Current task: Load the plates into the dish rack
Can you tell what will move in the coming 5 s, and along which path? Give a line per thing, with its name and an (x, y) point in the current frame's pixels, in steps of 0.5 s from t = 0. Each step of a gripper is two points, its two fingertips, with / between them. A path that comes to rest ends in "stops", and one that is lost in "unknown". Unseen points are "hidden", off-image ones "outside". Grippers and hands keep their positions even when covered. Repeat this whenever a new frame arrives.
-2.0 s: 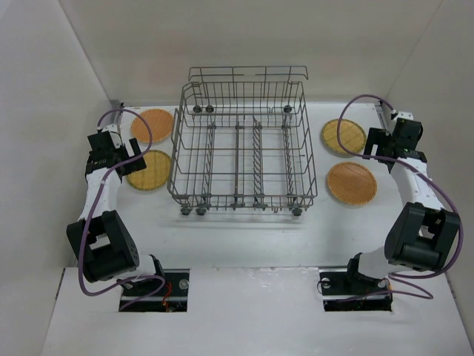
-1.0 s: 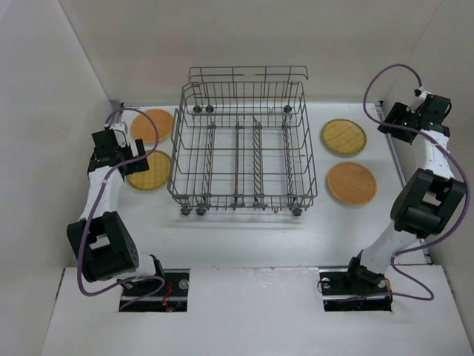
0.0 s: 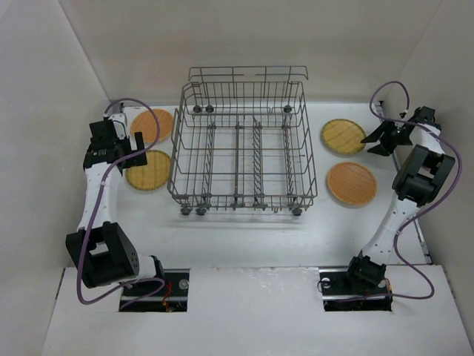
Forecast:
yellow woven plate: (344, 136) (338, 134) (334, 132) (341, 129) (354, 125) (352, 113) (319, 91) (276, 90) (266, 110) (265, 118) (267, 117)
robot's left gripper: (113, 163)/(142, 159) (108, 162)/(138, 158) (105, 158)/(135, 155) (113, 157)/(142, 155) (119, 160)/(147, 157) (122, 163)/(150, 160) (123, 170)/(150, 166) (108, 179)/(136, 172) (102, 185)/(129, 175) stops
robot's right gripper: (362, 142)/(368, 151) (357, 140)/(361, 146) (353, 140)/(353, 140) (361, 130)/(361, 130) (371, 134)/(371, 134) (382, 119)/(382, 119) (356, 89)/(356, 89) (306, 79)/(306, 79) (285, 92)/(285, 92) (280, 106)/(280, 106) (280, 108)/(280, 108)

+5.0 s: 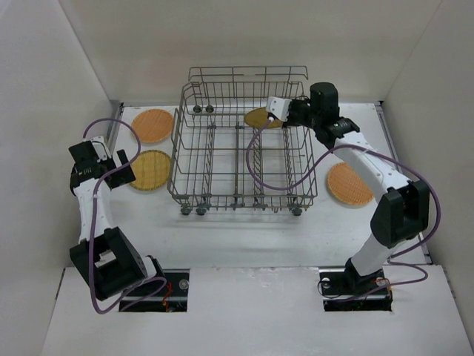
yellow woven plate: (267, 117) (269, 110) (268, 115) (272, 123) (274, 126) stops
robot's left gripper: (104, 186)/(131, 177) (103, 184)/(130, 175) (101, 183)/(128, 173) (100, 183)/(127, 173) (103, 180)/(129, 171) (115, 174)/(135, 161) (121, 128)/(139, 119) (128, 140)/(140, 130) (130, 136)/(139, 126) (133, 139)/(140, 129) (140, 133)/(142, 130)
robot's right gripper: (280, 106)/(280, 106) (281, 100)/(281, 100) (280, 101)/(280, 101) (277, 123)/(278, 123) (274, 137)/(280, 113) (279, 121)/(290, 95) (280, 132)/(292, 108) (282, 135)/(293, 111) (284, 133)/(294, 108) (286, 132)/(297, 107) (297, 133)/(308, 109)

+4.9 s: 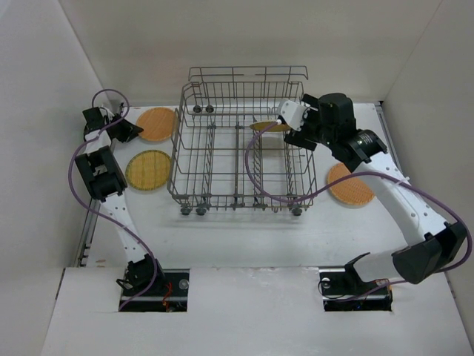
orange woven plate: (156, 124) (145, 127) (116, 117) (160, 104) (211, 128) (242, 139) (257, 139) (268, 130) (272, 127) (275, 128) (278, 132)
robot's left gripper: (142, 132)/(143, 130) (129, 131)/(130, 130) (95, 116)/(97, 115) (144, 85)/(147, 85) (213, 103)/(215, 106) (249, 127)/(250, 130) (256, 133)/(256, 135) (272, 124)/(272, 126) (279, 117)/(279, 119) (283, 121)/(282, 123) (284, 123)/(284, 126)
robot's right gripper: (301, 132)/(313, 108) (312, 134)/(325, 110) (321, 133)/(339, 113) (331, 140)/(353, 125) (337, 147)/(359, 133) (347, 151)/(371, 140) (352, 151)/(377, 144) (353, 153)/(379, 147) (353, 153)/(377, 148) (354, 154)/(379, 149) (356, 154)/(381, 150)

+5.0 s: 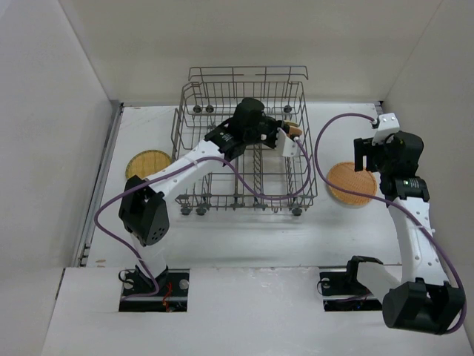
orange woven plate: (278, 132) (273, 127) (273, 125) (273, 131) (269, 139) (270, 143) stops
robot's left gripper: (284, 123)/(284, 126) (278, 119)/(278, 122) (279, 118)/(279, 121) (278, 124)/(278, 127) (276, 136)/(276, 138) (281, 135)/(281, 144) (287, 116)/(288, 138) (225, 56)/(246, 84) (129, 90)/(162, 100) (114, 110)/(147, 114) (116, 107)/(149, 111)
robot's right gripper: (356, 154)/(381, 150) (356, 153)/(380, 149) (356, 153)/(380, 149) (359, 154)/(382, 150) (360, 155)/(383, 151) (359, 157)/(384, 152) (357, 160)/(382, 154) (367, 168)/(389, 167) (383, 180)/(395, 189) (382, 180)/(388, 187) (371, 184)/(377, 190)

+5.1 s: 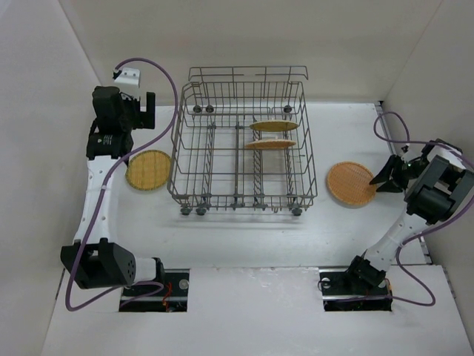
orange woven plate: (352, 183) (352, 183) (346, 179) (344, 171) (350, 141) (339, 118) (292, 134) (279, 153) (272, 154) (270, 153) (269, 156)
robot's left gripper: (116, 107)/(149, 111) (120, 106)/(152, 110) (120, 104)/(152, 109) (129, 102)/(161, 107) (141, 105)/(171, 111) (138, 127)/(168, 132) (123, 141)/(152, 139) (122, 149)/(150, 144) stops
robot's right gripper: (371, 184)/(377, 190) (372, 185)/(379, 192) (363, 185)/(364, 187) (363, 177)/(364, 178) (378, 143)/(380, 143) (350, 108)/(352, 107) (312, 133)/(312, 131) (296, 149)/(297, 148) (288, 147)/(289, 145) (284, 146)/(284, 145) (281, 149)/(282, 148)

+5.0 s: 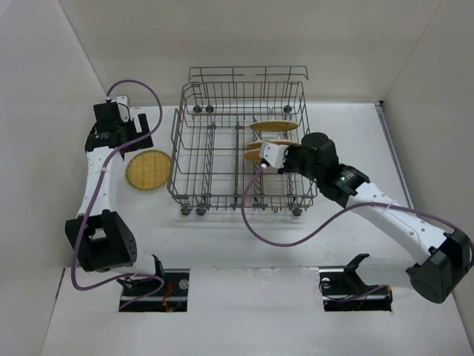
orange woven plate: (269, 156) (271, 160) (276, 162) stops
yellow woven plate: (149, 170) (149, 170) (149, 170) (149, 170) (149, 170) (149, 170) (152, 169) (157, 165) (150, 163) (130, 163) (130, 161)
robot's left gripper: (123, 146)/(149, 142) (123, 142)/(149, 138) (123, 142)/(150, 137) (113, 182)/(131, 169) (114, 182)/(127, 168) (118, 189)/(128, 174) (126, 177)/(132, 166) (142, 166)/(143, 163) (123, 169)/(124, 167) (105, 158)/(106, 157) (111, 123)/(112, 122)
robot's right gripper: (281, 149)/(282, 147) (281, 153)/(282, 152) (280, 164)/(285, 147) (282, 159)/(290, 138) (285, 137)/(297, 113) (299, 119)/(314, 95) (302, 118)/(316, 94) (305, 118)/(318, 95) (303, 121)/(316, 98) (305, 123)/(319, 101) (318, 123)/(335, 105)

